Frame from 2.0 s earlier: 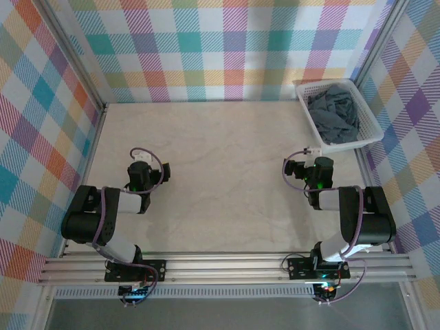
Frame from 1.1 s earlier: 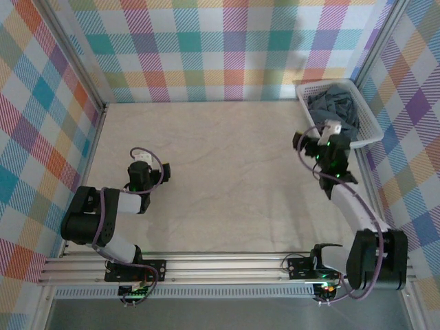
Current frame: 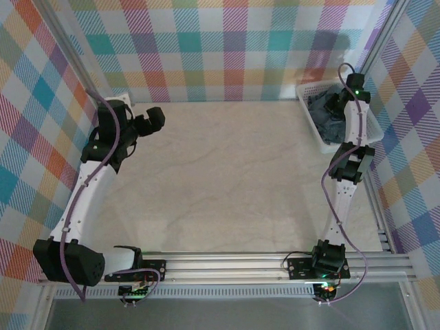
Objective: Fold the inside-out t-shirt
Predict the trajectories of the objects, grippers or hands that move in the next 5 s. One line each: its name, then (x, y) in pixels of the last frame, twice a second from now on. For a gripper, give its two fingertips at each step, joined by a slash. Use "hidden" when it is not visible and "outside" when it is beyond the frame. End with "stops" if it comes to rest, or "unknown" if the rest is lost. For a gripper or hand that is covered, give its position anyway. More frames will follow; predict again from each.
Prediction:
grey-blue t-shirt: (333, 115) (329, 72) (236, 147) (214, 173) (214, 173) (217, 165) (221, 145) (225, 125) (222, 138) (217, 158) (216, 158)
robot's left gripper: (134, 121)/(158, 113) (146, 107)/(165, 97) (156, 107)/(175, 99) (179, 183)/(192, 180) (172, 193)/(184, 186) (175, 191)/(176, 191) (154, 121)/(154, 121) (100, 64)/(100, 63) (148, 59)/(148, 59) (163, 88)/(184, 80) (207, 139)/(223, 163)
robot's right gripper: (330, 110)/(330, 111) (335, 17)/(336, 17) (271, 83)/(280, 90) (268, 157)/(281, 163) (260, 159)/(265, 162) (262, 149)/(263, 149) (277, 111)/(277, 111) (350, 71)/(350, 71) (312, 40)/(312, 40) (284, 74)/(298, 79) (273, 174)/(285, 184)

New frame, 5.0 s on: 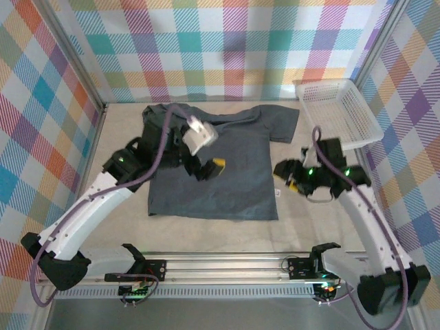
grey-blue t-shirt: (216, 158) (216, 158) (216, 158) (215, 158) (214, 157) (216, 155) (223, 153) (223, 150) (228, 144) stops
robot's left gripper: (207, 137)/(223, 162) (202, 194)/(206, 224) (197, 194)/(202, 224) (199, 193)/(205, 222) (215, 187)/(226, 212) (202, 173)/(206, 176) (208, 163)/(209, 164) (207, 155)/(207, 156) (217, 133)/(218, 134) (241, 117)/(242, 117) (240, 114)/(241, 114)
robot's right gripper: (274, 173)/(286, 183) (237, 213)/(250, 227) (228, 209)/(235, 216) (232, 209)/(232, 209) (233, 180)/(234, 180) (244, 184)/(244, 184) (230, 199)/(239, 192) (213, 170)/(213, 170) (237, 147)/(237, 146) (211, 151)/(215, 150) (211, 153)/(222, 150)

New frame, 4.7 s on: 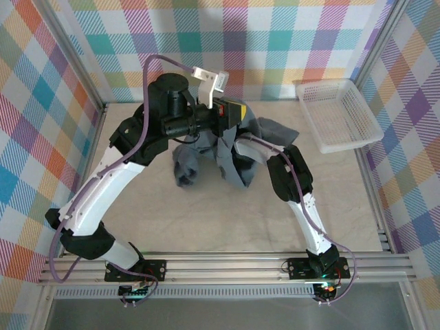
grey-blue t-shirt: (230, 142) (229, 144) (229, 149) (231, 160) (236, 156) (243, 156) (232, 164) (221, 172) (214, 178) (213, 181) (212, 185)
robot's left gripper: (245, 109)/(245, 109) (225, 100)/(225, 100) (185, 125)/(186, 125) (173, 153)/(190, 148) (206, 176)/(220, 173) (187, 155)/(203, 150) (221, 171)/(231, 168) (210, 134)/(210, 134) (210, 148)/(210, 148) (188, 148)/(188, 148) (170, 167)/(183, 166)
robot's right gripper: (203, 148)/(220, 146) (220, 155)/(220, 155) (227, 140)/(227, 140) (241, 122)/(241, 121) (242, 110)/(242, 110) (247, 125)/(247, 125) (248, 138)/(248, 138) (257, 210)/(261, 210) (224, 170)/(233, 165) (222, 162)/(222, 162) (223, 152)/(223, 152)

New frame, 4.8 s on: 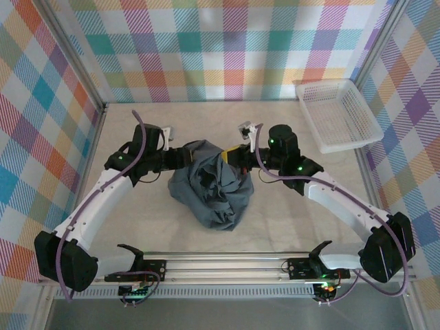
grey-blue t-shirt: (212, 184) (212, 185) (212, 187) (210, 187) (208, 187) (205, 187) (213, 175) (223, 159) (227, 159) (221, 183) (217, 197)
robot's left gripper: (176, 158)/(188, 156) (188, 191)/(197, 191) (196, 188)/(211, 189) (190, 169)/(191, 169) (188, 153)/(188, 153) (189, 160)/(190, 160) (167, 153)/(168, 153) (159, 156)/(160, 155) (173, 123)/(174, 123) (241, 147)/(241, 147) (224, 165)/(239, 169)
robot's right gripper: (223, 154)/(223, 154) (221, 150)/(221, 150) (223, 151)/(223, 151) (239, 142)/(239, 142) (232, 151)/(239, 151) (199, 176)/(208, 170) (211, 180)/(218, 175) (224, 174)/(225, 174) (249, 105)/(249, 105) (249, 146)/(259, 149) (263, 173)/(274, 178)

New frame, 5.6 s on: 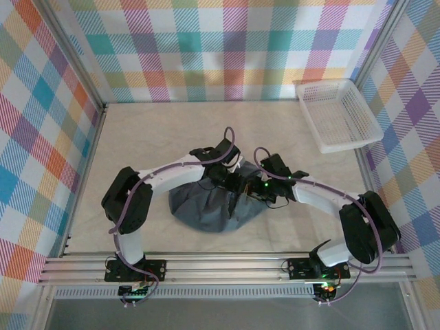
robot's left gripper: (230, 185)/(241, 188) (230, 174)/(230, 174) (231, 176)/(231, 176) (230, 177)/(230, 177) (220, 174)/(220, 174) (204, 167)/(215, 168) (229, 181)/(233, 183) (229, 166)/(229, 166) (224, 173)/(225, 173) stops
robot's right gripper: (248, 194)/(249, 195) (265, 210)/(265, 211) (237, 189)/(243, 189) (236, 190)/(246, 194) (237, 182)/(238, 182) (238, 159)/(238, 160) (235, 153)/(235, 153) (251, 151)/(252, 152) (246, 187)/(255, 181) (229, 203)/(233, 197) (231, 177)/(238, 172)

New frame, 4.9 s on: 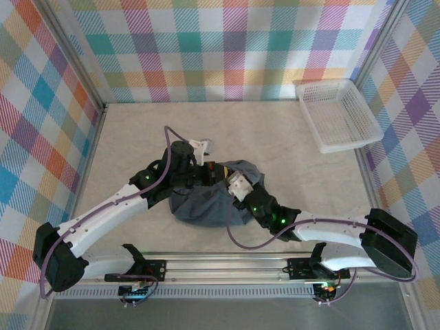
grey-blue t-shirt: (218, 195) (219, 195) (220, 195) (221, 195) (221, 194) (221, 194) (220, 189) (215, 185) (216, 195) stops
robot's left gripper: (226, 171)/(226, 171) (225, 170)/(225, 170) (209, 164)/(209, 164) (205, 161)/(215, 162) (225, 177)/(229, 176) (222, 173)/(230, 168) (211, 163)/(212, 162) (188, 158)/(188, 158) (181, 188)/(182, 188) (189, 180)/(194, 177) (216, 179)/(223, 173)
robot's right gripper: (231, 182)/(236, 177) (228, 174)/(238, 166) (241, 173)/(241, 173) (240, 166)/(240, 166) (238, 160)/(238, 160) (238, 162)/(238, 162) (247, 153)/(247, 153) (238, 150)/(239, 150) (224, 168)/(224, 168) (222, 170)/(222, 170) (221, 166)/(221, 166)

